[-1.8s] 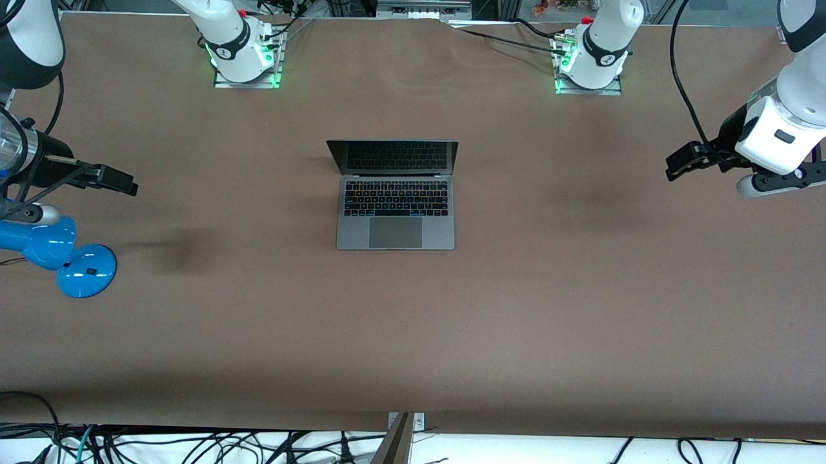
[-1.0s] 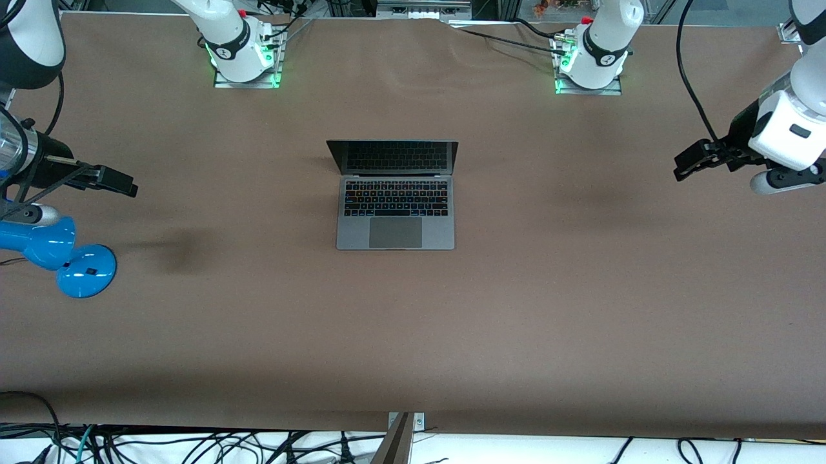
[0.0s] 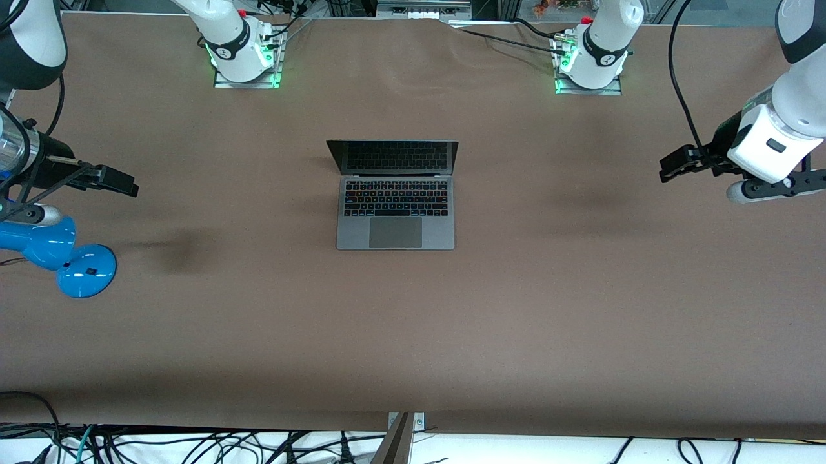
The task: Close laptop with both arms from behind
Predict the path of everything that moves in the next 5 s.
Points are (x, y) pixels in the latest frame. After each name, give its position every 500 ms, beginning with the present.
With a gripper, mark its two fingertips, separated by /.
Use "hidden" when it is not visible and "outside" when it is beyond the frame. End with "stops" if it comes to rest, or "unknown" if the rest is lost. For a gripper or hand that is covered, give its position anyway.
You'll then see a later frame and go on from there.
robot's left gripper: (663, 177)/(711, 170) (626, 170)/(671, 167) (590, 174)/(632, 174) (559, 170)/(601, 169) (503, 146)/(545, 143) (456, 118)/(492, 112) (440, 115)/(446, 113) (437, 122)/(437, 122) (438, 136)/(439, 136) (437, 148)/(437, 147) (435, 159)/(436, 159)
robot's right gripper: (89, 186)/(135, 192) (120, 188)/(162, 188) (149, 192)/(189, 188) (202, 193)/(241, 183) (280, 162)/(305, 163) (321, 132)/(326, 132) (328, 116)/(333, 116) (337, 118)/(341, 119) (340, 126)/(344, 126) (340, 134)/(343, 134) (340, 146)/(341, 146)

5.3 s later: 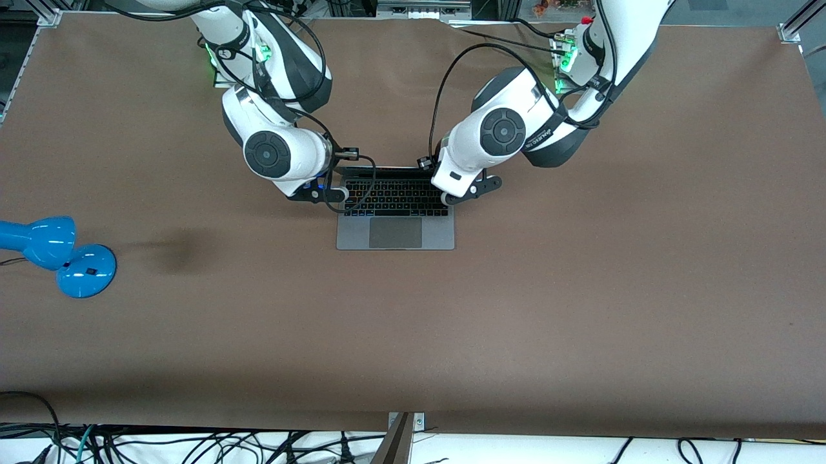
robot's left gripper: (435, 163)/(435, 163) (435, 175)/(435, 175) (438, 186)/(439, 186) (439, 195)/(439, 195) (440, 205)/(441, 204) (443, 216)/(444, 216) (444, 222)/(444, 222) (444, 228)/(444, 228) stops
robot's right gripper: (341, 153)/(342, 153) (339, 166)/(339, 166) (339, 177)/(339, 176) (337, 185)/(337, 185) (339, 191)/(340, 191) (338, 201)/(338, 201) (337, 210)/(337, 210) (337, 221)/(338, 221) (339, 227)/(339, 227) (338, 233)/(338, 233) (340, 236)/(341, 236)

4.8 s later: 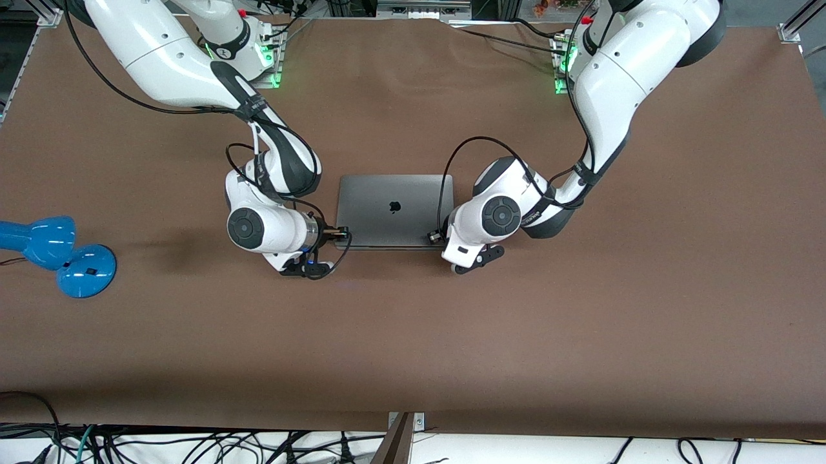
robot's left gripper: (443, 232)/(443, 232) (443, 233)/(443, 233) (444, 236)/(445, 235) (444, 237)/(444, 237) (455, 247)/(474, 239) (515, 225)/(556, 216) (601, 202)/(647, 195) (645, 187)/(695, 182) (689, 148)/(746, 144) (697, 129)/(756, 125) (690, 129)/(747, 126)
robot's right gripper: (339, 235)/(339, 235) (342, 238)/(343, 238) (344, 239)/(344, 239) (344, 240)/(345, 240) (307, 245)/(330, 244) (197, 224)/(238, 228) (128, 205)/(179, 211) (77, 200)/(132, 205) (50, 182)/(105, 190) (66, 158)/(118, 165) (71, 153)/(122, 157)

